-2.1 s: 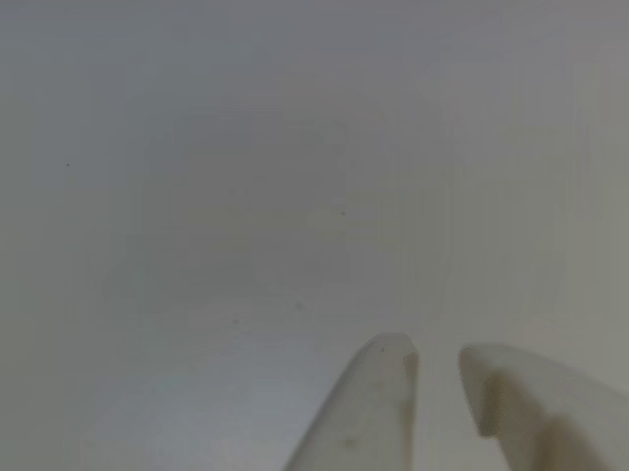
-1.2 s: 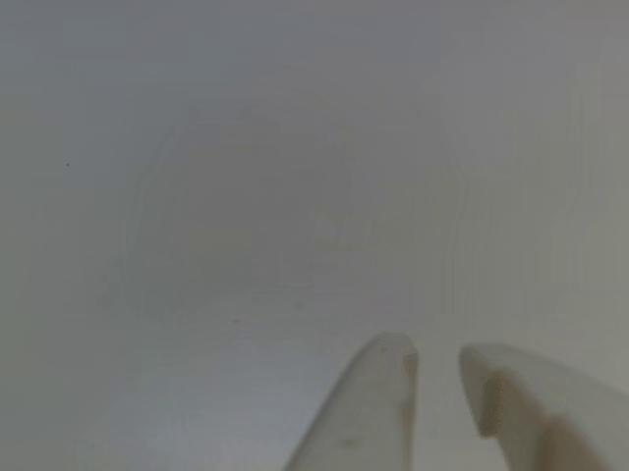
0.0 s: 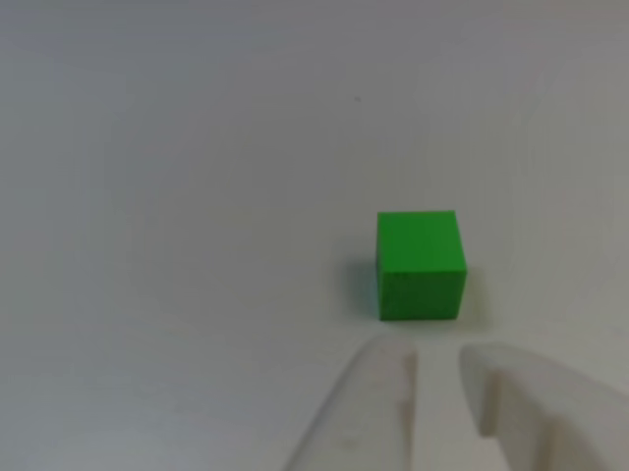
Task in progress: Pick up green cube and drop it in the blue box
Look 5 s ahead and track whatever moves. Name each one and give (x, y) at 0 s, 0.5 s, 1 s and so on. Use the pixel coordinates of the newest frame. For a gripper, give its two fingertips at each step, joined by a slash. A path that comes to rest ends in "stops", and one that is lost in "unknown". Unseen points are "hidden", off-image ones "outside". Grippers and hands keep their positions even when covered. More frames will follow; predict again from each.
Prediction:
green cube: (421, 265) (417, 219) (411, 252) (404, 351) (405, 314) (387, 311) (397, 284) (482, 268) (518, 313) (567, 373) (578, 375)
white robot gripper: (401, 339)/(470, 350) (401, 339)/(470, 350) (401, 339)/(470, 350) (401, 339)/(470, 350) (401, 339)/(470, 350) (401, 339)/(470, 350) (401, 339)/(627, 345) (401, 339)/(627, 355) stops

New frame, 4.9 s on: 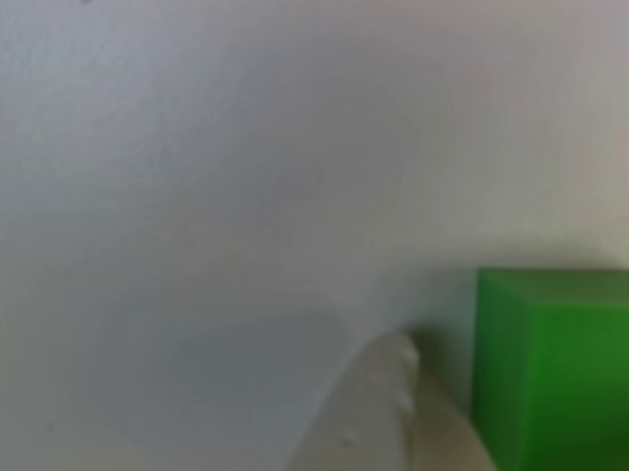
green cube: (584, 375) (557, 376) (537, 377) (519, 377) (511, 377) stops
white robot gripper: (401, 339)/(627, 353) (401, 339)/(625, 345) (401, 339)/(608, 342) (399, 339)/(589, 341) (398, 339)/(582, 341) stops

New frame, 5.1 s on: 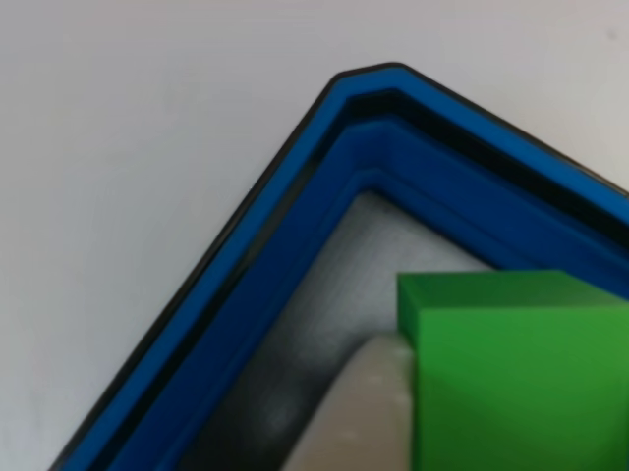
green cube: (511, 377) (511, 377) (415, 309) (348, 182) (331, 8) hidden hidden hidden hidden hidden hidden
white robot gripper: (398, 339)/(582, 341) (398, 339)/(582, 341) (400, 339)/(611, 346) (401, 339)/(627, 349) (401, 339)/(623, 348) (401, 339)/(575, 342) (401, 339)/(484, 348) stops

